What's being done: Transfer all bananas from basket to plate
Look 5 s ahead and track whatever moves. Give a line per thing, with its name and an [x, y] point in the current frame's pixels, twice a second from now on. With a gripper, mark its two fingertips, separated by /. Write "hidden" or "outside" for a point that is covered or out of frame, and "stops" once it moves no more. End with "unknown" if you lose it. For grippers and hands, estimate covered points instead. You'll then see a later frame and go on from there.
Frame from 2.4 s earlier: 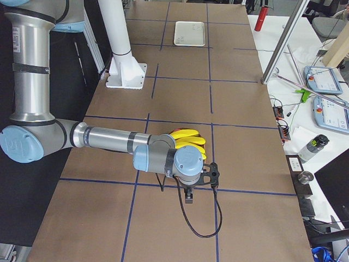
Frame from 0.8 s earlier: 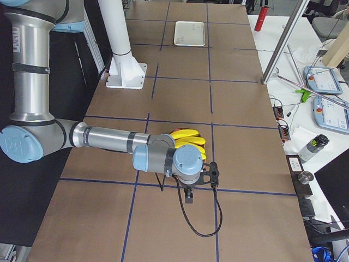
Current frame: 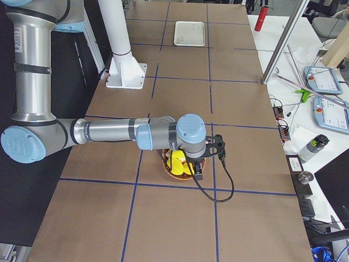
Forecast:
curved yellow banana: hidden [183, 134] [183, 134] [183, 134] [183, 134] [184, 131] [185, 129] [185, 127] [193, 110] [197, 86] [195, 67]
robot's left gripper: outside outside outside outside outside outside outside outside outside outside [203, 0]/[205, 0]
robot's right gripper: [196, 155]/[199, 175] [192, 126]/[194, 144] [184, 120]/[185, 136] [180, 121]/[182, 136] [177, 122]/[179, 137] [176, 126]/[178, 140] [176, 131]/[178, 138] [179, 125]/[180, 131] [186, 111]/[187, 117] [191, 83]/[192, 88] [187, 61]/[187, 67]

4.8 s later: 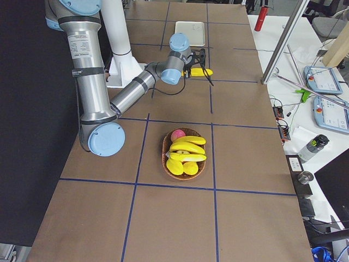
curved yellow banana: [197, 72] [193, 63] [189, 54] [185, 44] [185, 43] [184, 42] [185, 42] [185, 41] [191, 37] [194, 32] [191, 23]
robot's left gripper: outside [203, 7]/[206, 6] [199, 23]/[204, 20] [193, 33]/[199, 28] [186, 42]/[192, 38] [184, 46]/[190, 43] [186, 47]/[188, 46] [189, 46]/[191, 45] [197, 44]/[199, 44] [197, 32]/[198, 34] [194, 23]/[195, 25]
robot's right gripper: [190, 70]/[190, 76] [183, 55]/[183, 60] [177, 48]/[177, 53] [175, 43]/[175, 48] [174, 41]/[175, 46] [174, 41]/[175, 46] [174, 40]/[175, 46] [174, 35]/[174, 49] [173, 37]/[174, 51] [173, 42]/[173, 56] [173, 44]/[173, 58]

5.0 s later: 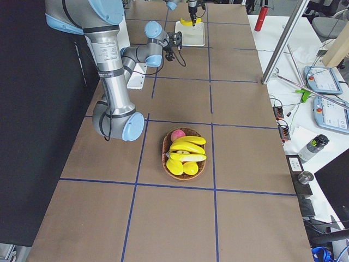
robot's left gripper: [194, 23]/[195, 25] [194, 23]/[195, 25] [195, 21]/[197, 25] [197, 19]/[199, 25] [197, 20]/[199, 25] [197, 24]/[200, 28] [194, 32]/[198, 35] [193, 36]/[197, 39] stops
robot's right gripper: [173, 44]/[173, 58] [174, 44]/[174, 58] [175, 45]/[175, 59] [184, 54]/[184, 67] [186, 81]/[187, 94] [180, 107]/[181, 121] [178, 121]/[177, 135] [178, 131]/[177, 145] [179, 135]/[178, 148] [183, 137]/[182, 148] [183, 139]/[183, 148]

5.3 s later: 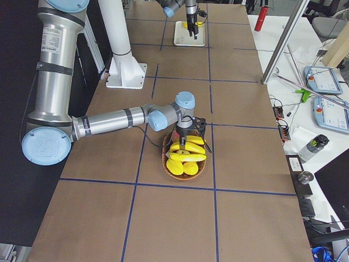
large yellow banana: [188, 147] [190, 147] [192, 147] [195, 142] [198, 116] [201, 90] [200, 71] [192, 61] [183, 50] [178, 43] [177, 42]
robot's left gripper: [192, 36]/[196, 39] [192, 36]/[197, 39] [192, 36]/[197, 39] [192, 36]/[197, 39] [192, 37]/[197, 39] [194, 39]/[198, 40] [192, 41]/[198, 40] [192, 39]/[198, 37] [190, 36]/[197, 32] [185, 41]/[192, 37] [181, 45]/[187, 42]
robot's right gripper: [183, 140]/[182, 149] [183, 142]/[182, 150] [184, 143]/[183, 149] [191, 140]/[190, 146] [193, 117]/[193, 124] [197, 89]/[197, 96] [196, 58]/[196, 65] [185, 44]/[184, 51] [173, 42]/[173, 48] [170, 39]/[170, 45] [170, 38]/[169, 44]

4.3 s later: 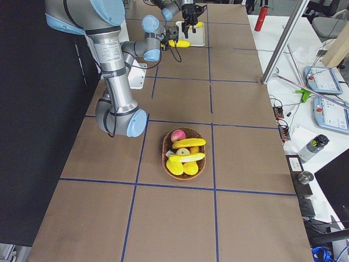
large yellow banana: [178, 44] [177, 42] [177, 41] [177, 41] [179, 41] [184, 39] [190, 37] [193, 34] [192, 27] stops
robot's left gripper: [188, 39]/[195, 34] [182, 44]/[189, 41] [180, 45]/[186, 42] [180, 45]/[184, 43] [181, 45]/[183, 44] [188, 43]/[190, 42] [199, 42]/[201, 43] [198, 32]/[200, 34] [197, 25]/[198, 27] [199, 25]/[200, 27] [198, 22]/[202, 27]
robot's right gripper: [170, 40]/[170, 46] [170, 38]/[169, 44] [170, 38]/[169, 44] [170, 38]/[170, 44] [170, 35]/[170, 44] [169, 32]/[169, 47] [170, 38]/[169, 53] [173, 49]/[172, 63] [175, 54]/[174, 68] [177, 54]/[176, 68] [181, 58]/[180, 71]

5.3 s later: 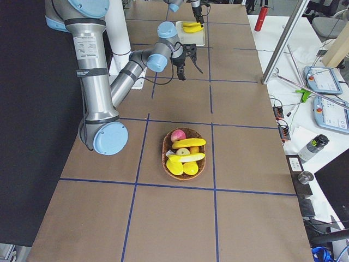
pale yellow banana: [187, 158] [187, 158] [187, 158] [187, 158] [187, 158] [187, 159] [194, 149] [201, 138] [206, 125] [201, 99] [197, 73]
robot's left gripper: [199, 22]/[203, 26] [199, 21]/[202, 24] [197, 29]/[202, 30] [195, 32]/[200, 34] [195, 33]/[200, 34] stops
robot's right gripper: [184, 67]/[184, 81] [182, 99]/[185, 114] [174, 129]/[176, 146] [174, 143]/[173, 160] [179, 148]/[179, 165] [177, 149]/[177, 165] [177, 153]/[177, 162] [184, 152]/[184, 159] [194, 127]/[196, 134] [200, 90]/[200, 96] [188, 70]/[188, 75]

